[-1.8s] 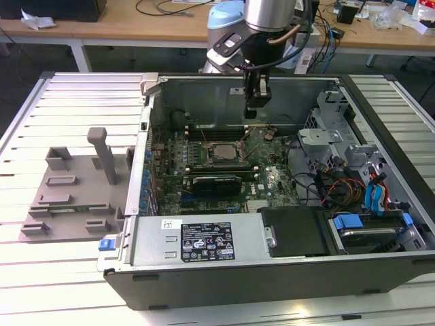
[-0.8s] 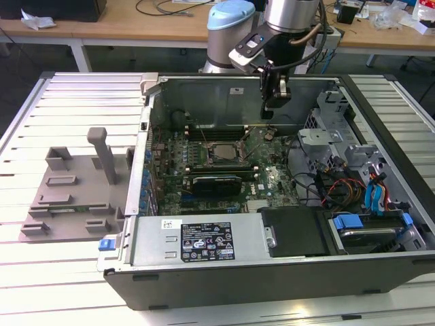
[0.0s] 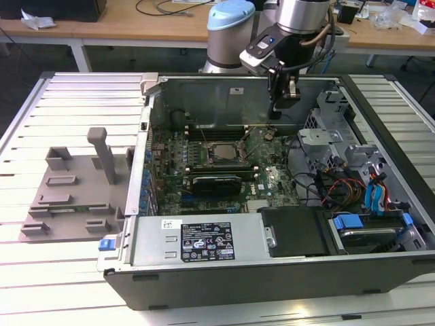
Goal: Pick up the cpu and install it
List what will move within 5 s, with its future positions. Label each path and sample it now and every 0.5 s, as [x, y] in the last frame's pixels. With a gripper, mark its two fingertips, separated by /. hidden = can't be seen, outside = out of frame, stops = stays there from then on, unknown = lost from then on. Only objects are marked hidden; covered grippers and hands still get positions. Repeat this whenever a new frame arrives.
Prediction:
gripper: [273, 118]/[273, 118] [276, 119]/[276, 118] [279, 119]/[279, 119] [284, 120]/[284, 120] [282, 125]/[282, 125] [278, 132]/[278, 132] [276, 138]/[276, 138] [272, 140]/[272, 140] [267, 140]/[267, 140] [264, 140]/[264, 140] [260, 140]/[260, 140]

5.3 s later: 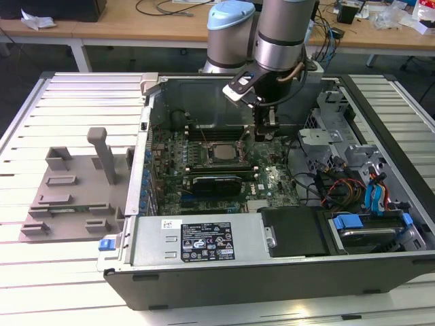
metal CPU socket load plate: [246, 140] [242, 140] [235, 144] [226, 151] stops
gripper: [257, 140]/[257, 140] [254, 140]/[254, 140] [249, 141]/[249, 140] [244, 141]/[244, 141] [241, 141]/[241, 141] [238, 141]/[238, 141] [234, 141]/[234, 141] [231, 142]/[231, 142] [226, 145]/[226, 145] [223, 147]/[223, 147] [222, 149]/[222, 148]

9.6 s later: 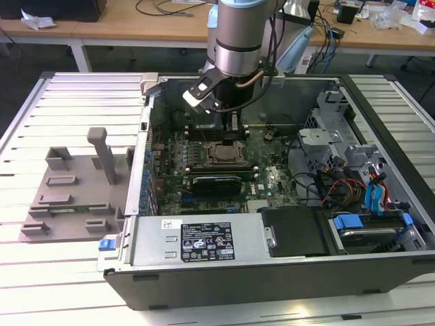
gripper: [227, 144]/[227, 144] [227, 140]/[227, 140] [228, 137]/[227, 137] [228, 132]/[228, 132] [229, 126]/[229, 126] stops

